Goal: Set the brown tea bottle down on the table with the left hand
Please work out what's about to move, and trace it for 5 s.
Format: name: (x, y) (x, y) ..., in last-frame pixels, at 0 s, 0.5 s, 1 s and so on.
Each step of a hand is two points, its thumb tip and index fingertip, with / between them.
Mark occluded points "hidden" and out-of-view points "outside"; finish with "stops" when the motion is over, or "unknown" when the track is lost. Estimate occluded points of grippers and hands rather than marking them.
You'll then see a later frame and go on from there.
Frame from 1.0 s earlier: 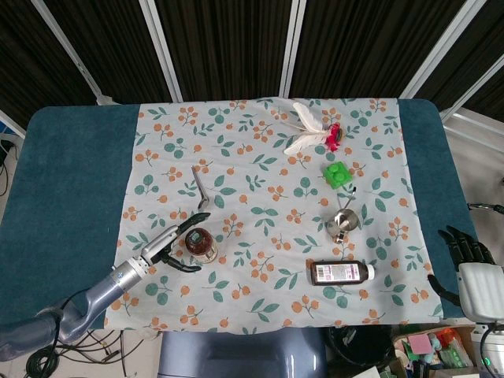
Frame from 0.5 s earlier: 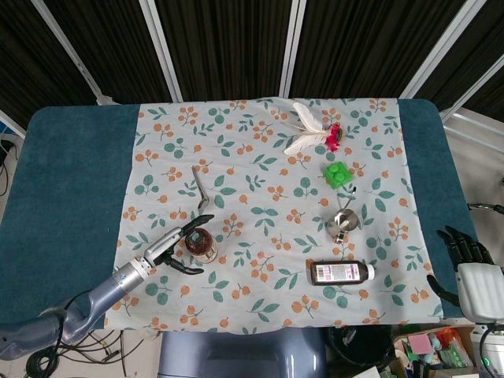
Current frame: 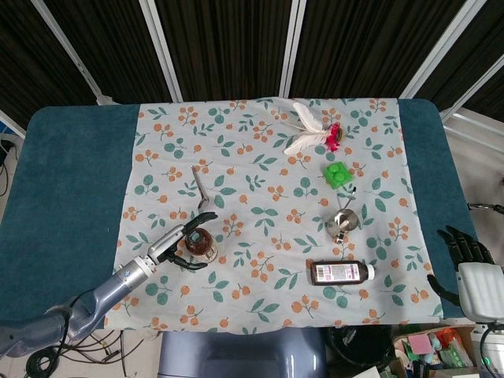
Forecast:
brown tea bottle: (202, 246) (204, 243) (206, 238) (203, 219) (189, 196) (210, 215) (203, 211) (201, 209) (199, 209) (212, 228) (216, 235)
left robot hand: (207, 265)/(217, 216) (212, 254)/(220, 213) (214, 250)/(224, 221) (207, 239)/(224, 206) (193, 218)/(215, 186) (221, 229)/(233, 195) (202, 213)/(222, 183) (213, 224)/(224, 188) (201, 228)/(221, 193) (219, 235)/(231, 204) (225, 241)/(234, 212)

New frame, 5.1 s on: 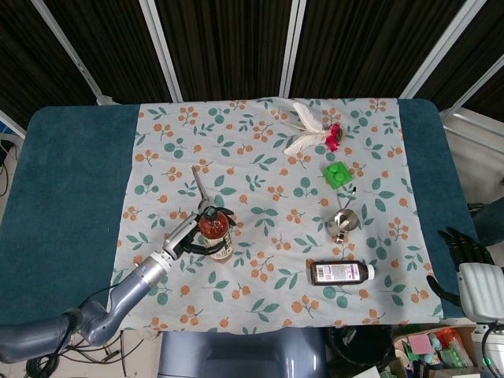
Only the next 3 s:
left robot hand: (225, 243)/(234, 213) (228, 245)/(236, 216) (229, 249)/(235, 216) (217, 260)/(221, 209) (172, 256)/(176, 201) (110, 254)/(105, 197) (76, 258)/(59, 204)

